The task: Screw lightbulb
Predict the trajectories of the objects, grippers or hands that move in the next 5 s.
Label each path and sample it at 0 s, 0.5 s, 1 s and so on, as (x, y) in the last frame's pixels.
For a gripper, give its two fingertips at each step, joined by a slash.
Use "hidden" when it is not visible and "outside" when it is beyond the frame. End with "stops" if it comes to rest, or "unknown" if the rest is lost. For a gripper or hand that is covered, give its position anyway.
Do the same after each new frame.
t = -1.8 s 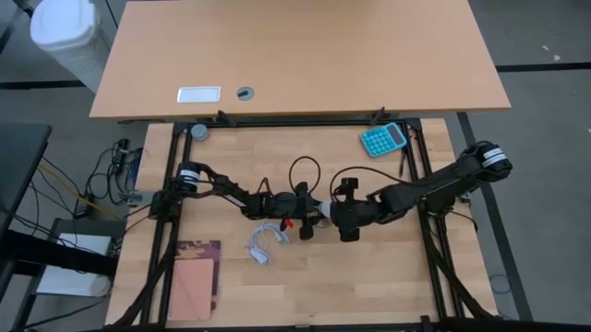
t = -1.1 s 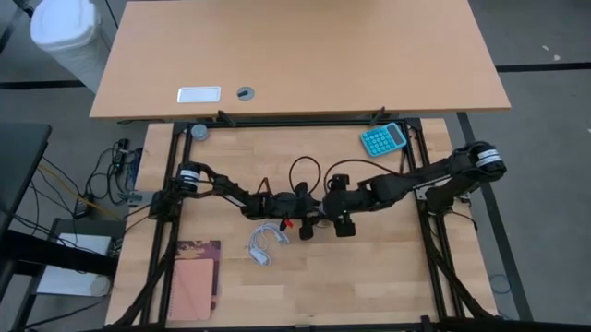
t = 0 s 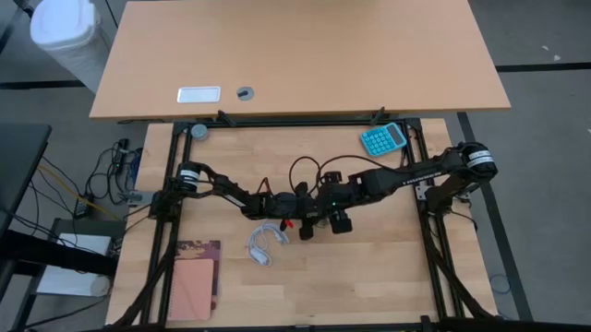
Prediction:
robot's right gripper: (325, 215)/(322, 197) (318, 213)/(316, 195) (337, 213)/(335, 193) (347, 222)/(350, 203) (337, 217)/(341, 200) (325, 216)/(329, 200) (324, 213)/(328, 196) (321, 212)/(323, 199) stops

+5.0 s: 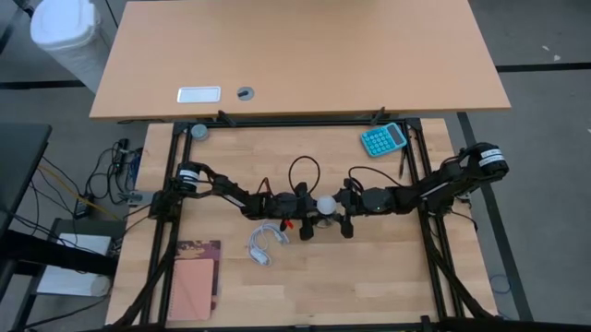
robot's right gripper: (322, 215)/(323, 202) (321, 213)/(323, 201) (321, 208)/(326, 196) (322, 209)/(327, 197) (335, 214)/(337, 197) (339, 213)/(337, 192) (331, 221)/(332, 203) (325, 224)/(326, 207) (327, 230)/(328, 212) (331, 239)/(332, 221) (328, 222)/(332, 205)

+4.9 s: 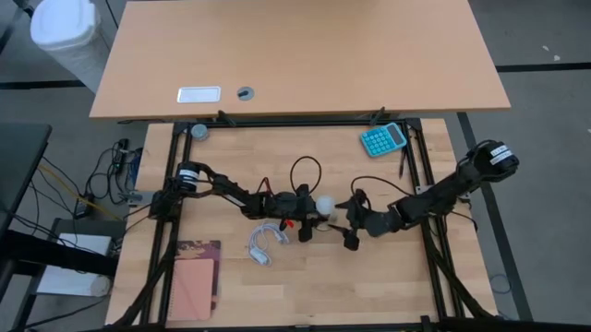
robot's right gripper: (329, 225)/(333, 207) (324, 221)/(327, 203) (328, 234)/(330, 216) (328, 220)/(333, 203) (325, 224)/(329, 207) (331, 237)/(334, 219) (325, 221)/(329, 204) (329, 240)/(331, 222) (328, 222)/(333, 205) (326, 226)/(330, 209) (331, 238)/(335, 220)

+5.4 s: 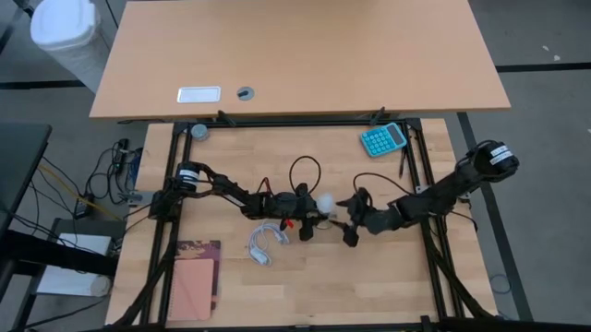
robot's right gripper: (330, 221)/(336, 204) (327, 224)/(331, 207) (336, 236)/(340, 219) (332, 217)/(338, 202) (333, 229)/(336, 213) (334, 224)/(338, 208) (320, 221)/(324, 204) (318, 223)/(322, 206) (321, 229)/(325, 211) (328, 247)/(329, 229) (326, 224)/(332, 207)

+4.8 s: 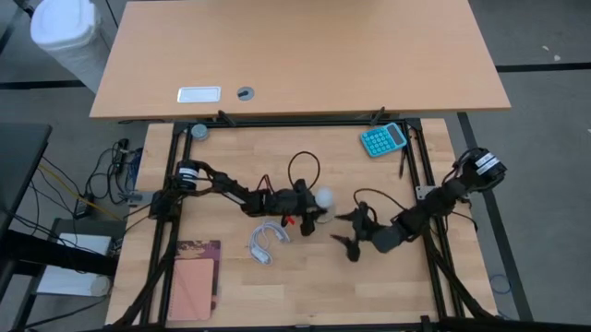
robot's right gripper: (330, 234)/(335, 217) (323, 219)/(328, 202) (325, 217)/(330, 201) (321, 217)/(324, 200) (324, 226)/(326, 209) (335, 227)/(338, 210) (325, 218)/(328, 201) (326, 225)/(327, 208) (339, 238)/(339, 220) (336, 221)/(340, 204) (330, 226)/(330, 209)

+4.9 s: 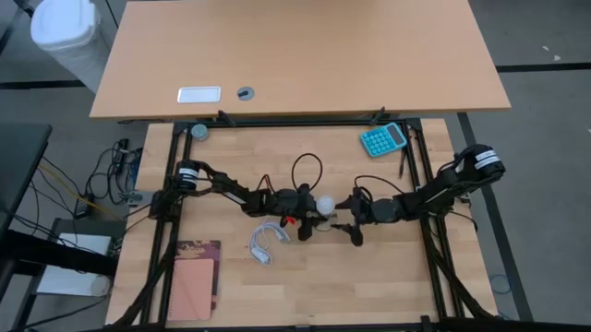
robot's right gripper: (331, 225)/(332, 208) (330, 228)/(329, 211) (325, 221)/(325, 204) (323, 227)/(321, 209) (330, 229)/(328, 212) (334, 223)/(335, 205) (325, 223)/(326, 205) (323, 217)/(322, 200) (322, 221)/(319, 205) (328, 226)/(326, 209) (336, 234)/(334, 216)

